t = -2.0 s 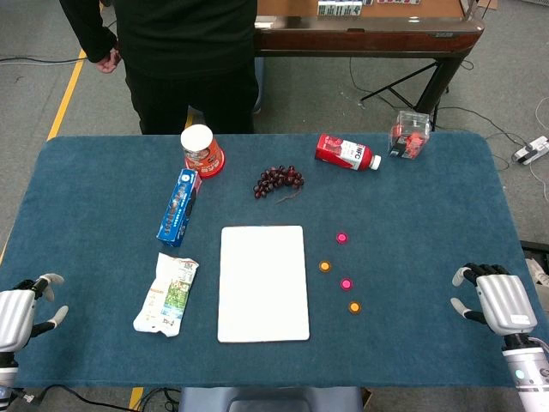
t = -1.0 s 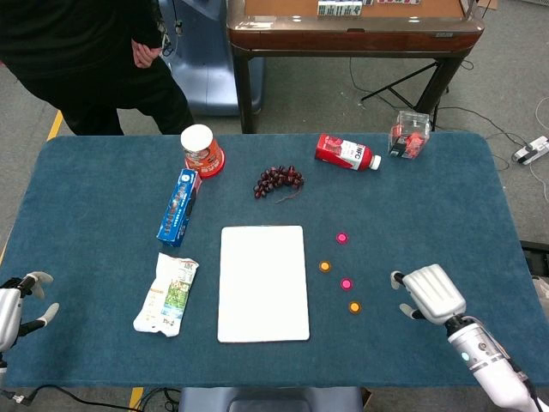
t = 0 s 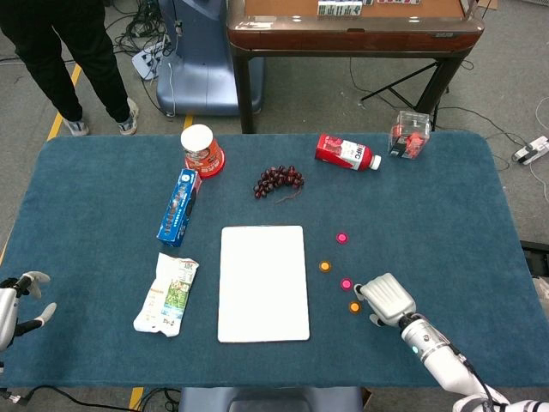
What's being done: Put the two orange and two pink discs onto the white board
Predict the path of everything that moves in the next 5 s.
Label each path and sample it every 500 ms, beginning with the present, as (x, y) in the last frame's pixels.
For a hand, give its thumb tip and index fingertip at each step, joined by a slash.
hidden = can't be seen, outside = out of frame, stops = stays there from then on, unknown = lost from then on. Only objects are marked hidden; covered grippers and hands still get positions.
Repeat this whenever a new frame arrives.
orange disc: (354, 307) (354, 307) (354, 307) (354, 307) (347, 306) (317, 301) (295, 313) stops
left robot hand: (54, 305)/(48, 280) (52, 304)/(46, 280) (50, 304)/(44, 279) (50, 304)/(44, 279) (50, 304)/(43, 279) (48, 304)/(42, 279) (42, 302)/(34, 277) stops
right robot hand: (371, 317)/(361, 299) (364, 318)/(354, 300) (359, 315)/(350, 300) (357, 314)/(351, 300) (350, 312)/(344, 299) (322, 308)/(313, 294) (302, 318)/(288, 302) (301, 306)/(286, 284) (315, 281)/(304, 259) (324, 272)/(314, 250) (326, 274)/(317, 253)

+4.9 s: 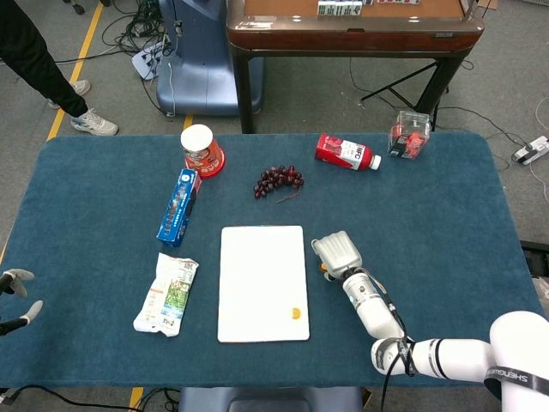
orange disc: (325, 266) (325, 266) (325, 268) (315, 271) (291, 297) (280, 310) (278, 314) stops
right robot hand: (326, 274)/(317, 252) (327, 273)/(319, 256) (326, 273)/(321, 260) (316, 277)/(311, 263) (295, 304)/(285, 289) (285, 317)/(275, 303) (283, 320)/(269, 302) (298, 310)/(282, 287) (331, 294)/(318, 272) (350, 293)/(338, 271) (353, 293)/(343, 273)

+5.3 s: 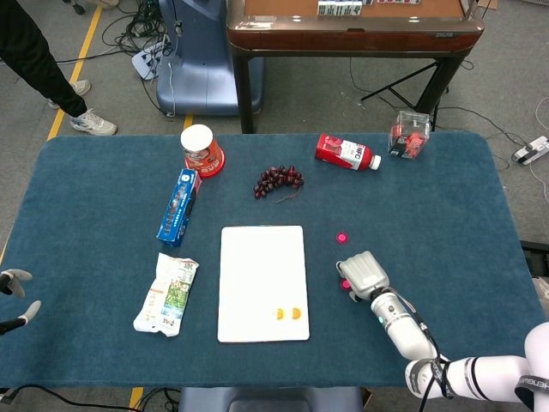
pink disc: (346, 284) (345, 286) (337, 283) (309, 275) (296, 275) stops
right robot hand: (351, 293)/(342, 276) (348, 293)/(341, 278) (339, 290)/(332, 275) (312, 283)/(305, 268) (303, 278)/(293, 257) (310, 268)/(297, 239) (336, 252)/(328, 226) (344, 249)/(339, 227) (344, 247)/(341, 229) stops

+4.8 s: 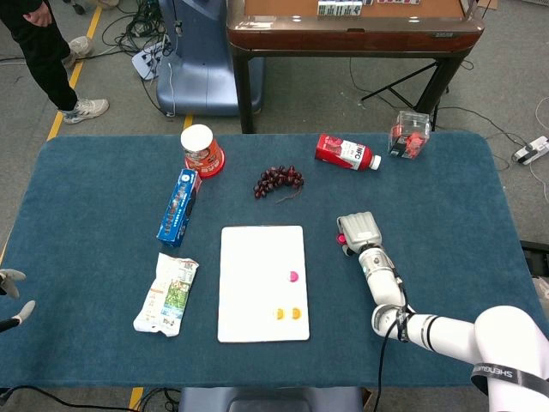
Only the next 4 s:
pink disc: (342, 239) (342, 240) (324, 246) (299, 261) (283, 273) (278, 278) stops
left robot hand: (33, 302)/(24, 277) (33, 302)/(24, 277) (35, 302)/(25, 277) (34, 302)/(24, 277) (31, 301)/(22, 276) (30, 300)/(20, 276) (29, 300)/(20, 276) (44, 305)/(36, 280) (65, 314)/(62, 286)
right robot hand: (344, 246)/(341, 232) (344, 247)/(341, 233) (327, 253)/(323, 238) (303, 269)/(297, 253) (289, 281)/(281, 265) (285, 284)/(273, 263) (289, 282)/(274, 255) (338, 269)/(331, 248) (403, 278)/(402, 259)

